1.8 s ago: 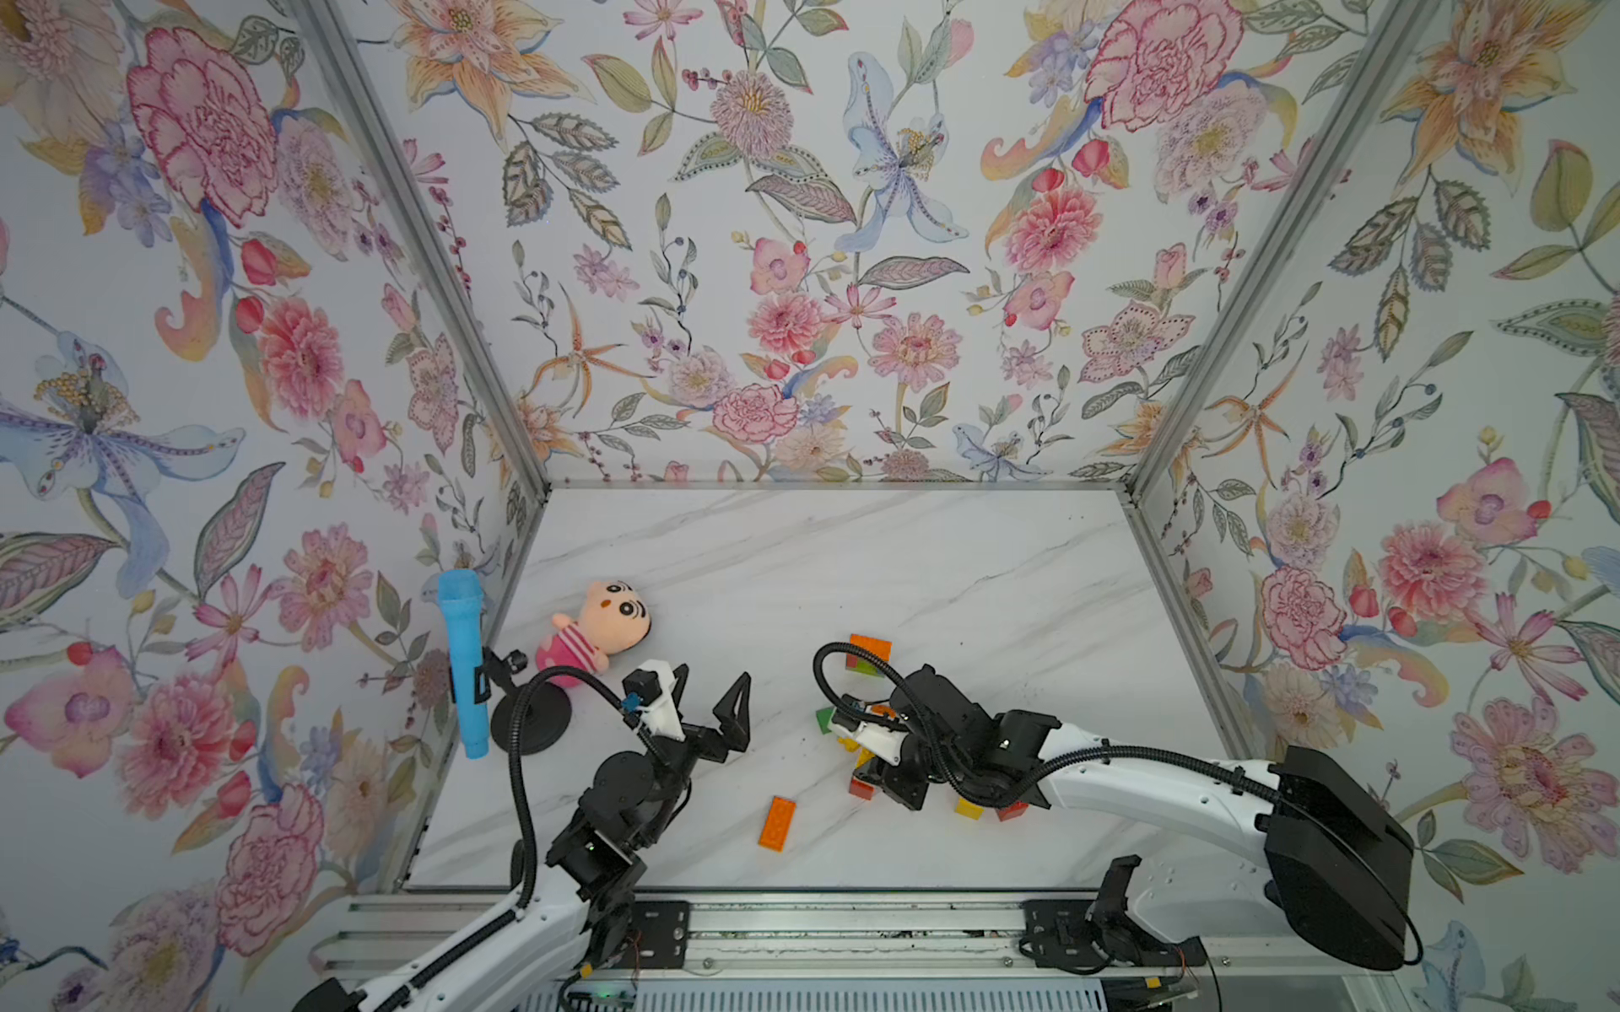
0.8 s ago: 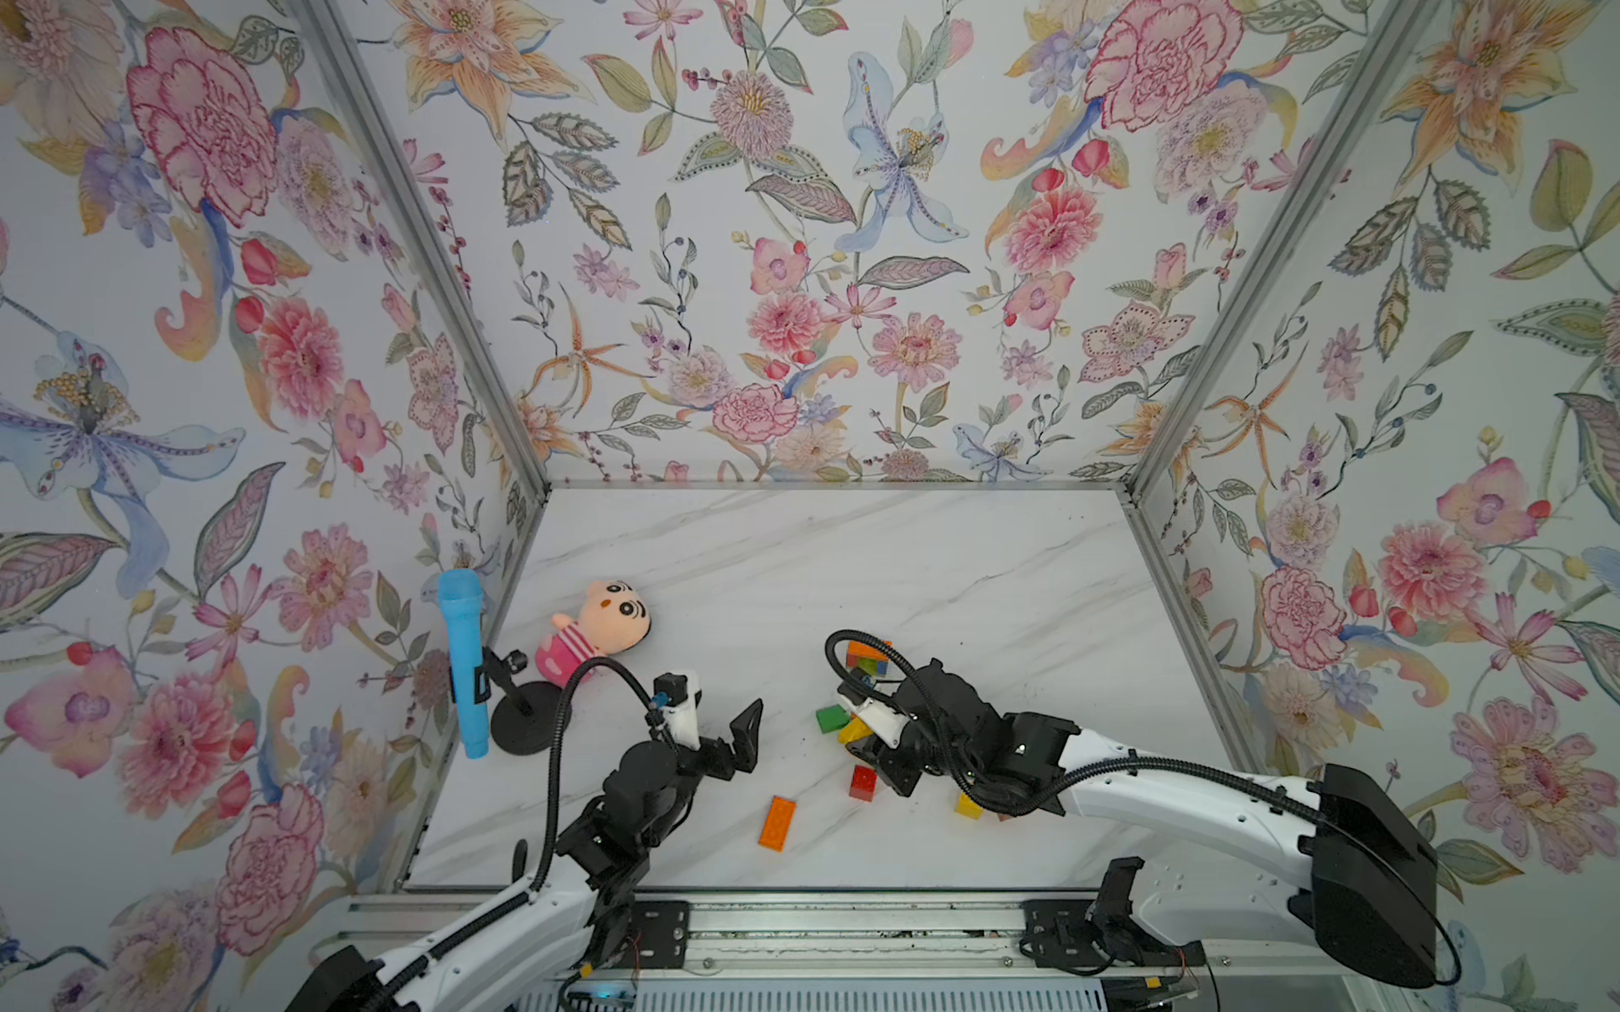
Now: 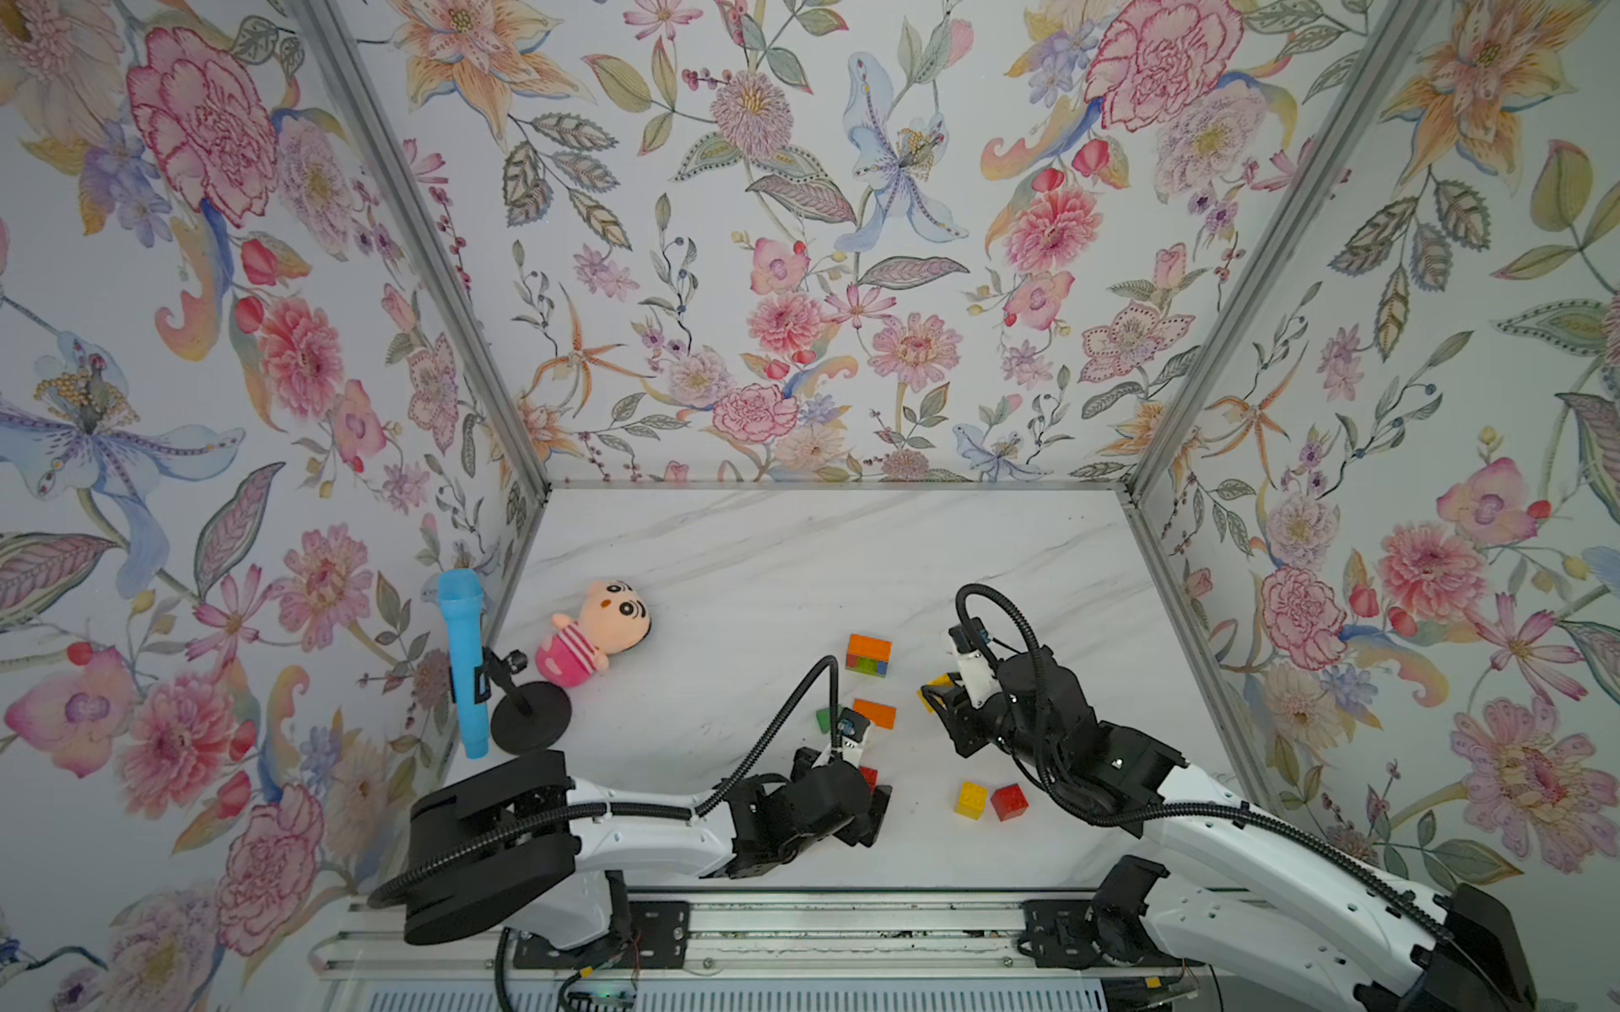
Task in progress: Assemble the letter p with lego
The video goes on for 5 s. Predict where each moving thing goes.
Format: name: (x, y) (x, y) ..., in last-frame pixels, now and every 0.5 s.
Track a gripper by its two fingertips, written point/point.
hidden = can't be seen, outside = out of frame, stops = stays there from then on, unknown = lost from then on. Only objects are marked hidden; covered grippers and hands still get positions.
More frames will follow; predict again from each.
small red brick: (863, 784) hidden hidden hidden (807, 754) stops
small yellow brick: (942, 688) (942, 688) (892, 708) (842, 727) (811, 739) (808, 739) (805, 739) (805, 739) (805, 739) (804, 740) hidden
robot's left gripper: (838, 763)/(890, 792) (825, 760)/(858, 773) (789, 743)/(829, 757) (702, 723)/(750, 724) stops
robot's right gripper: (926, 689)/(942, 680) (926, 689)/(943, 679) (884, 715)/(899, 703) (816, 729)/(829, 714) (798, 746)/(809, 728) stops

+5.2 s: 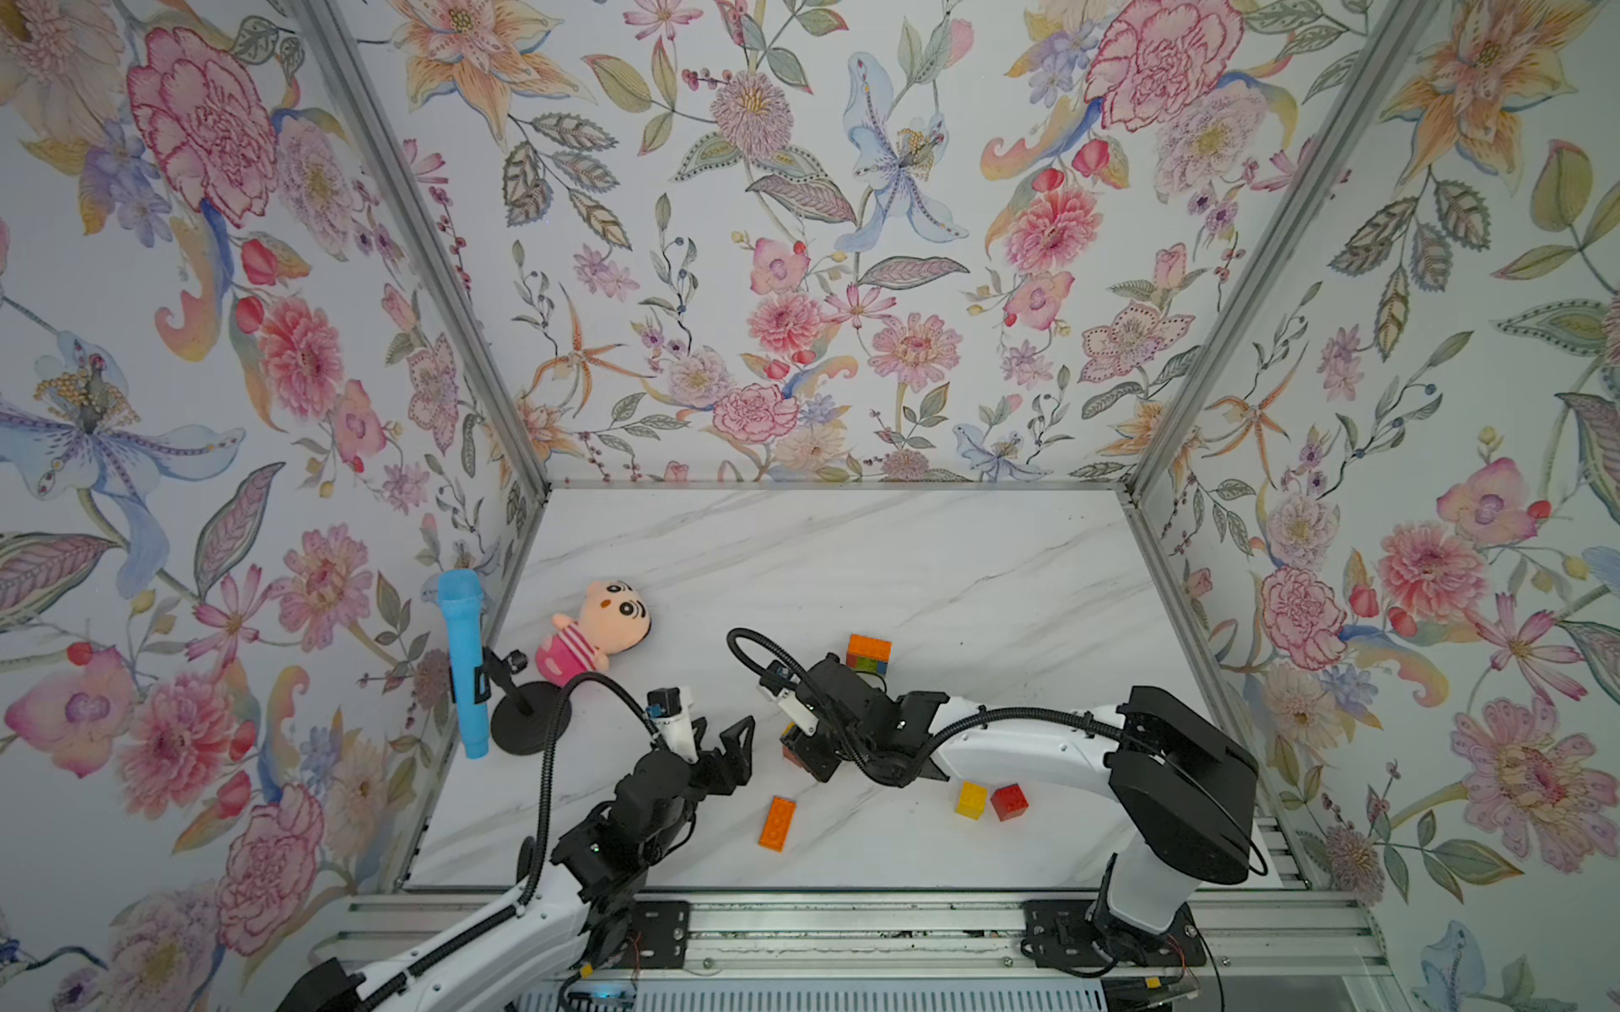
orange, blue and green brick assembly: (868, 655) (868, 655) (868, 655) (868, 655) (868, 655) (866, 655) (856, 658) (834, 687) (812, 715) stops
robot's left gripper: (705, 720)/(752, 720) (705, 720)/(751, 719) (705, 719)/(751, 719) (704, 720)/(752, 722) (705, 723)/(755, 727) (706, 722)/(756, 727) (706, 722)/(756, 726) (701, 722)/(752, 726) (690, 687)/(742, 688) (732, 683)/(777, 694) (753, 679)/(795, 694)
robot's right gripper: (786, 741)/(798, 724) (787, 743)/(799, 727) (783, 755)/(807, 721) (850, 679)/(876, 647) (874, 665)/(898, 633) (874, 663)/(887, 641) (871, 662)/(878, 648) (841, 653)/(851, 636) (827, 736)/(839, 718) (820, 741)/(835, 725) (813, 741)/(828, 725)

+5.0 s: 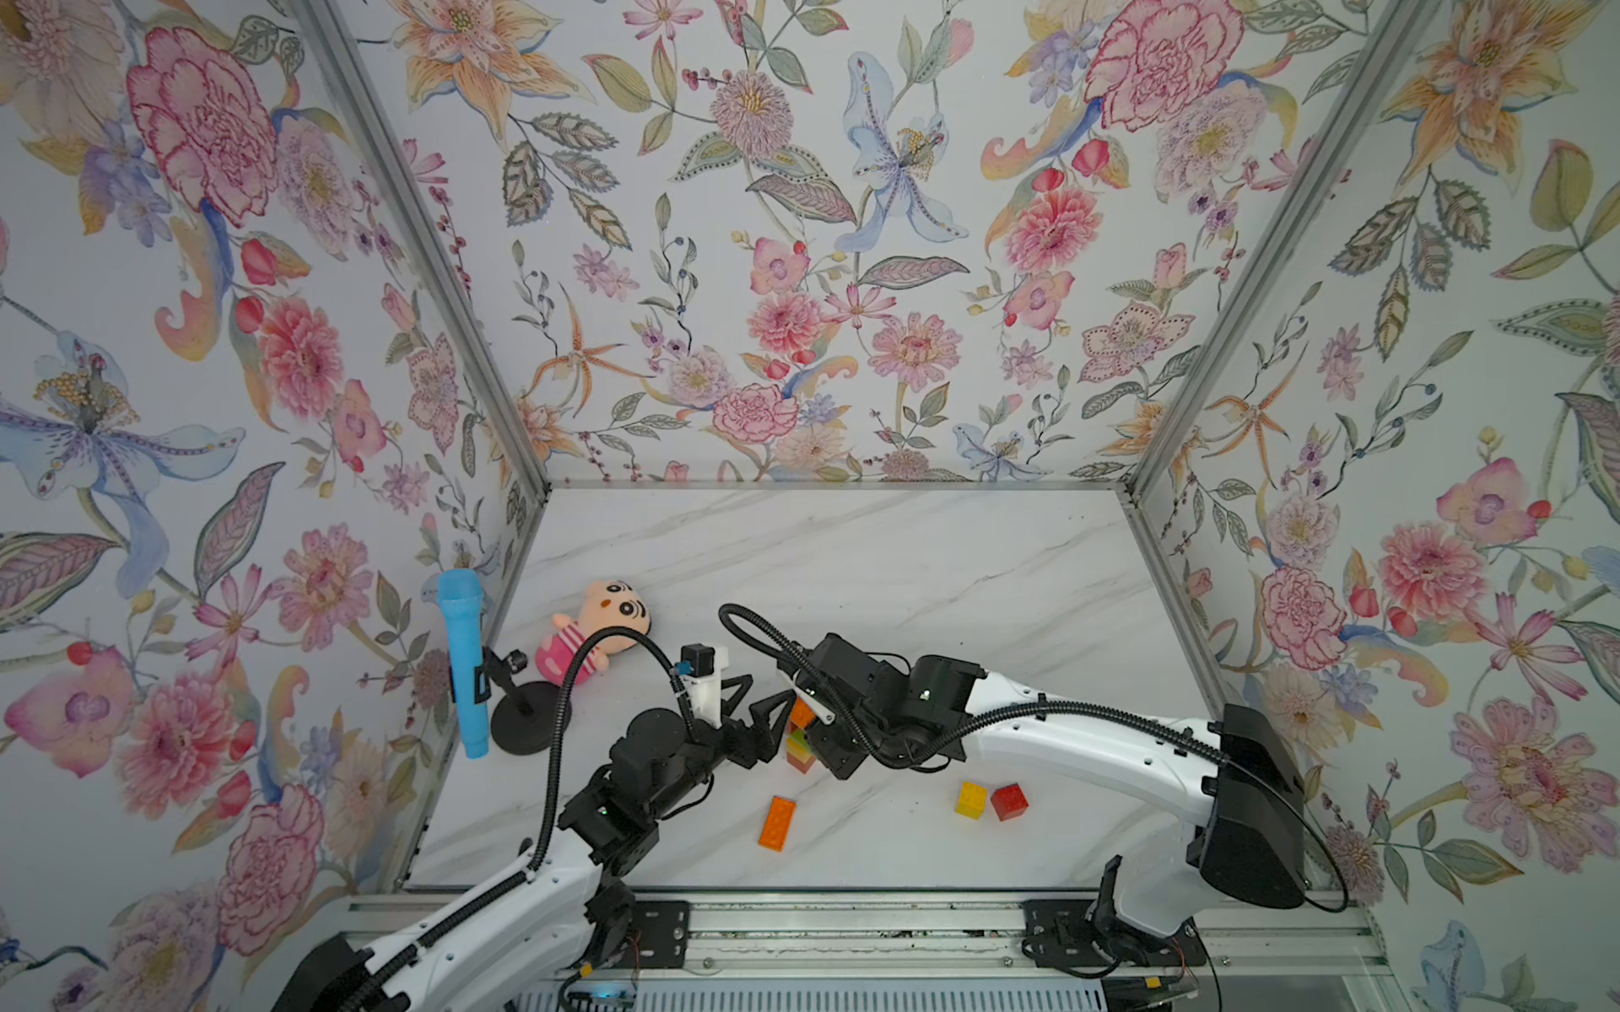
robot's left gripper: (753, 679)/(795, 694) (766, 681)/(803, 695) (774, 684)/(806, 697) (773, 681)/(808, 695) (774, 682)/(809, 695) (778, 681)/(809, 693) (782, 684)/(809, 693) stops

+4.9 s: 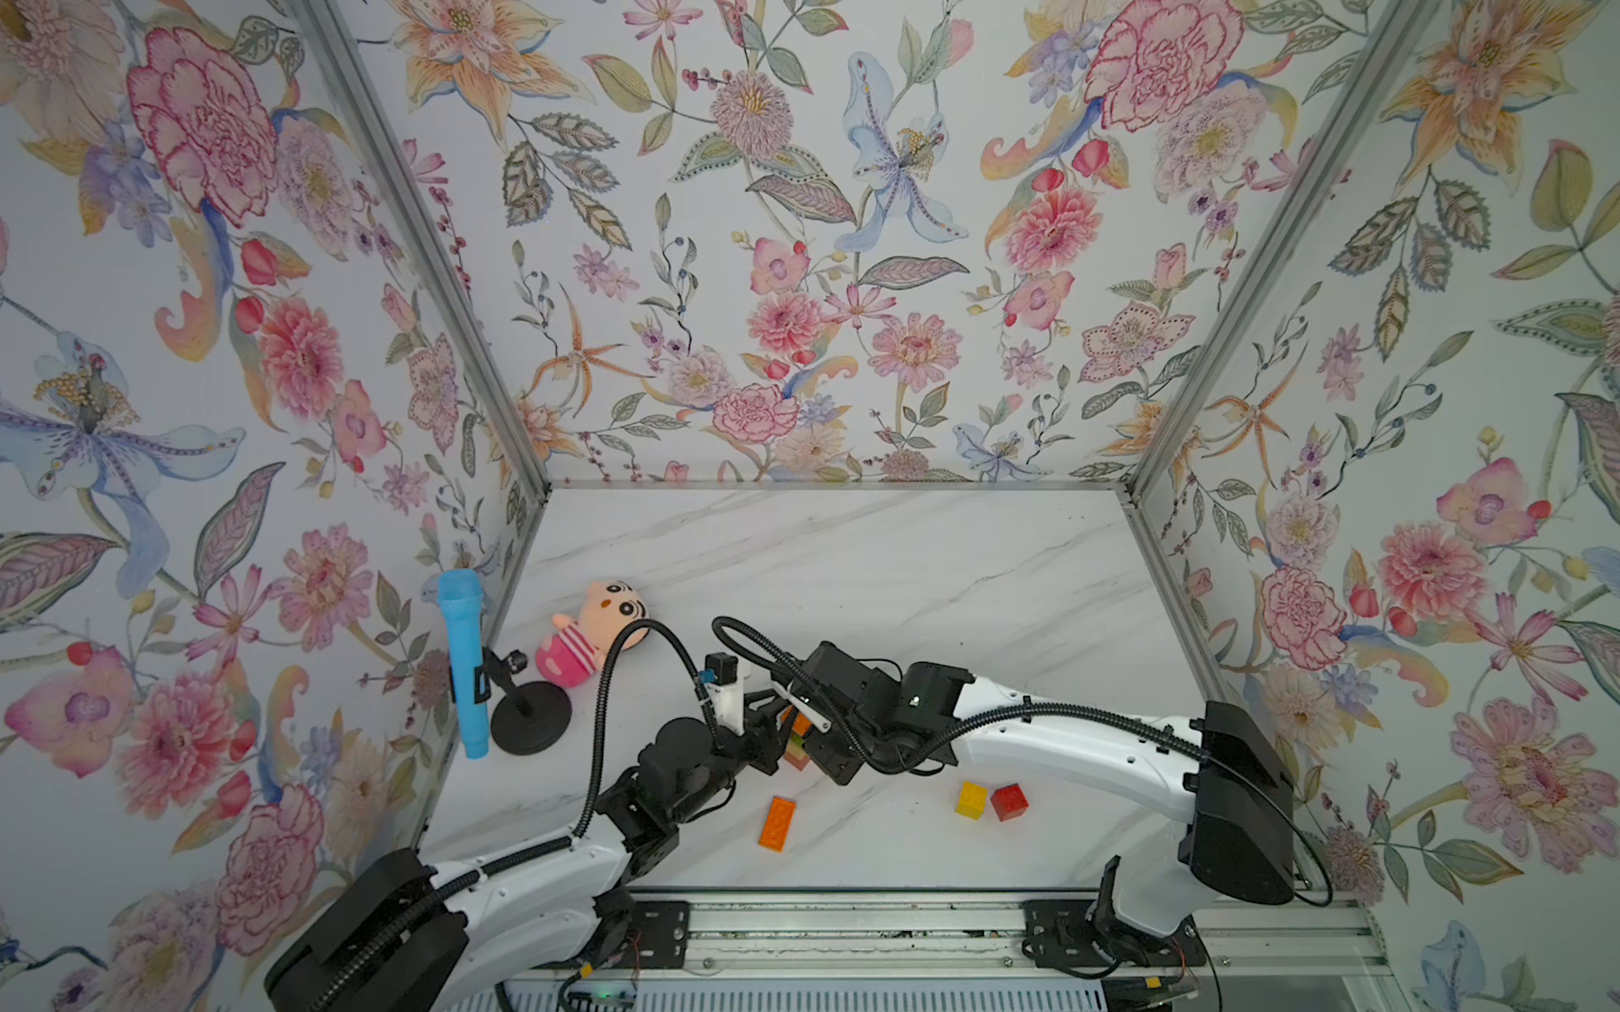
robot's left gripper: (785, 694)/(802, 700) (786, 693)/(803, 699) (785, 693)/(802, 699) (785, 692)/(802, 699) (768, 694)/(799, 704) (744, 708)/(781, 723) (752, 739)/(788, 760) (768, 738)/(799, 763) (781, 725)/(808, 748) stops

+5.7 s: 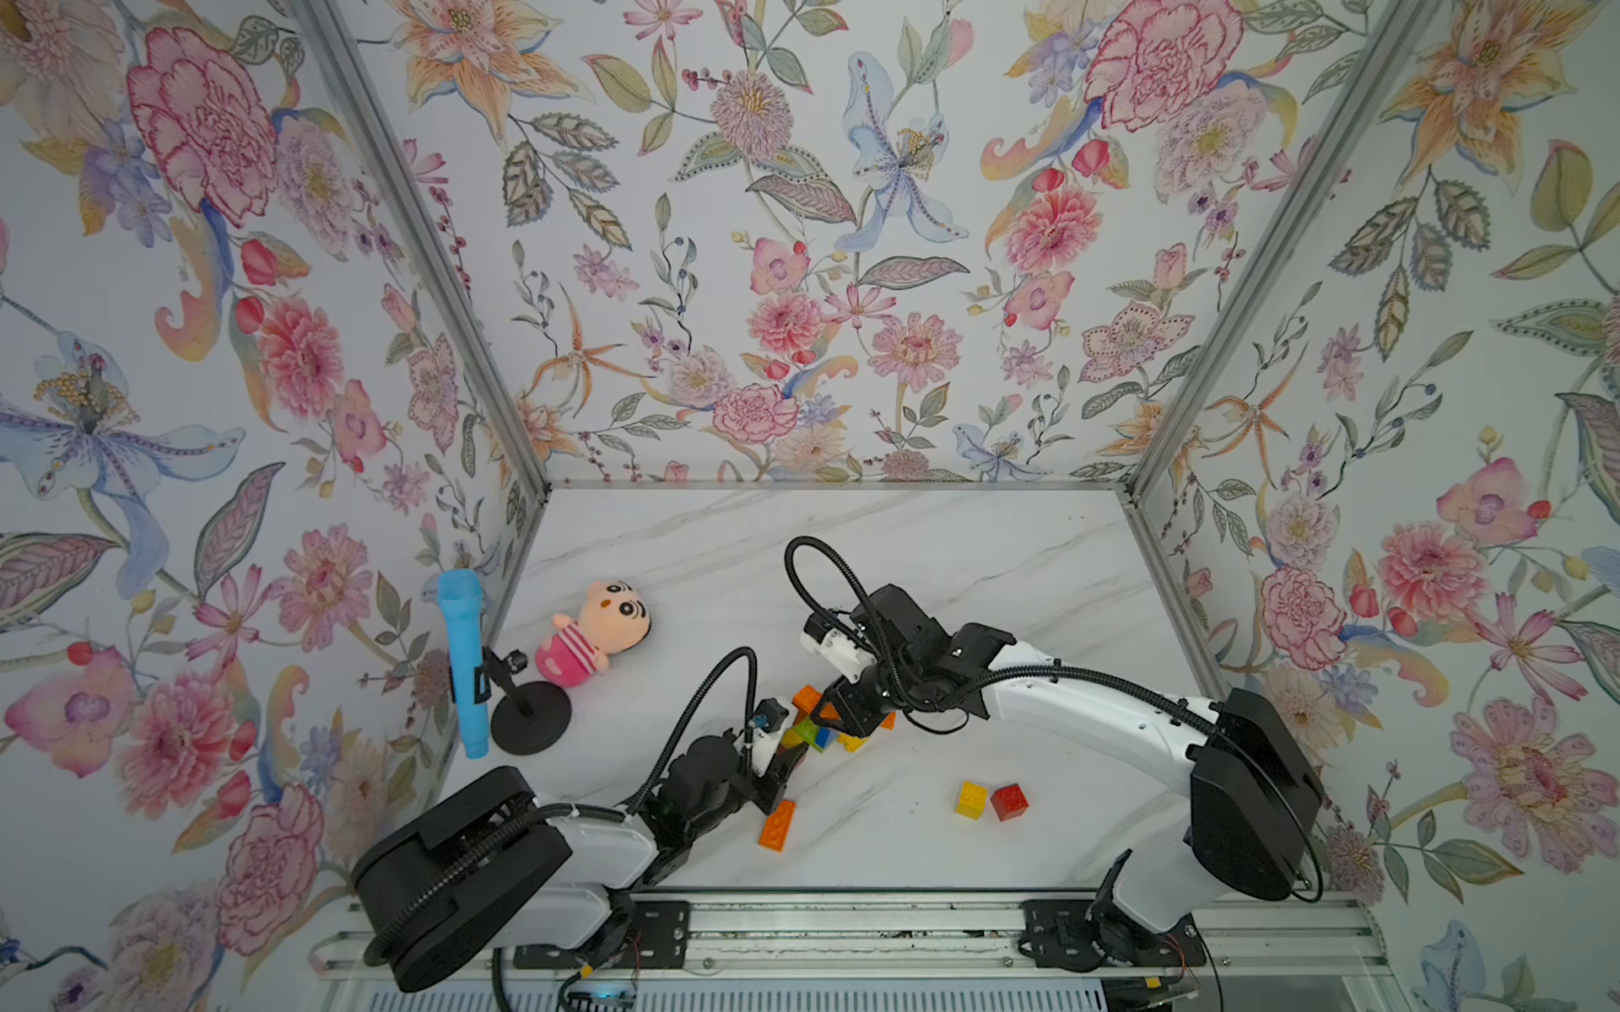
small red brick: (790, 749) (788, 749) (785, 745) (774, 730) (760, 713) (747, 697) (735, 694) stops
small yellow brick: (795, 736) (793, 734) (790, 730) hidden hidden hidden hidden hidden hidden (734, 670) (734, 670)
orange, blue and green brick assembly: (813, 713) (810, 711) (808, 707) (799, 688) (788, 666) (777, 644) (767, 646) stops
robot's left gripper: (791, 730)/(808, 746) (789, 727)/(806, 742) (782, 724)/(800, 738) (771, 696)/(790, 706) (754, 676)/(774, 684) (743, 666)/(763, 672) (733, 668)/(752, 674) (723, 673)/(743, 679) (714, 667)/(755, 680) (683, 625)/(748, 640) (652, 681)/(716, 676)
robot's right gripper: (813, 719)/(826, 706) (808, 722)/(828, 702) (813, 711)/(843, 682) (845, 679)/(882, 651) (877, 671)/(919, 645) (926, 674)/(972, 652) (944, 677)/(993, 657) (949, 673)/(999, 654) (951, 671)/(1003, 654) (945, 684)/(1003, 670) (906, 733)/(966, 713)

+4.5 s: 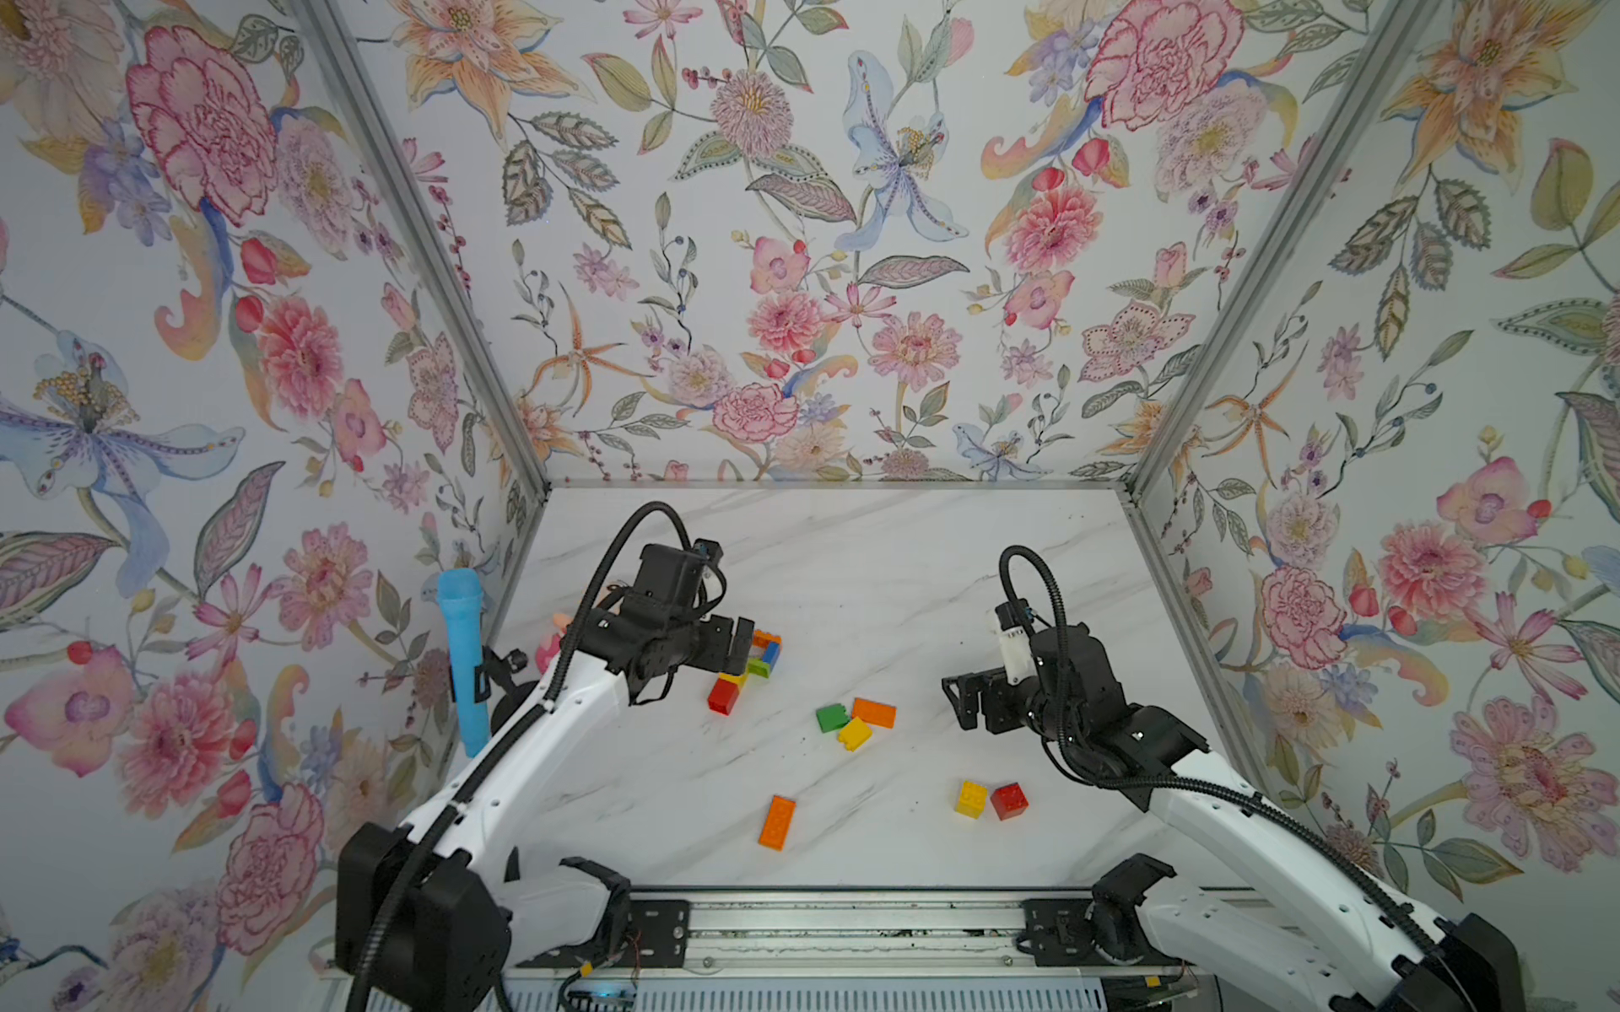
long orange brick: (873, 713) (873, 713) (873, 713) (873, 713) (871, 708) hidden (900, 667) (904, 665) hidden hidden hidden
small yellow brick: (853, 736) (853, 736) (853, 736) (853, 736) (848, 736) (848, 736) (848, 736) (849, 733) (854, 719) (860, 704) (863, 696)
robot's left gripper: (684, 625)/(749, 640) (652, 681)/(716, 676) (675, 694)/(731, 691) (694, 705)/(750, 708) (700, 703)/(758, 709) (737, 738)/(797, 759) (740, 783)/(797, 804) (743, 780)/(800, 797) (714, 748)/(771, 751) (724, 738)/(779, 742) (777, 701)/(823, 716)
robot's right gripper: (945, 684)/(1003, 670) (906, 733)/(966, 713) (915, 766)/(975, 750) (878, 735)/(917, 712) (867, 717)/(896, 693) (878, 696)/(909, 666) (906, 682)/(943, 655) (868, 709)/(904, 679) (840, 757)/(870, 728) (839, 744)/(857, 726) (854, 666)/(875, 663)

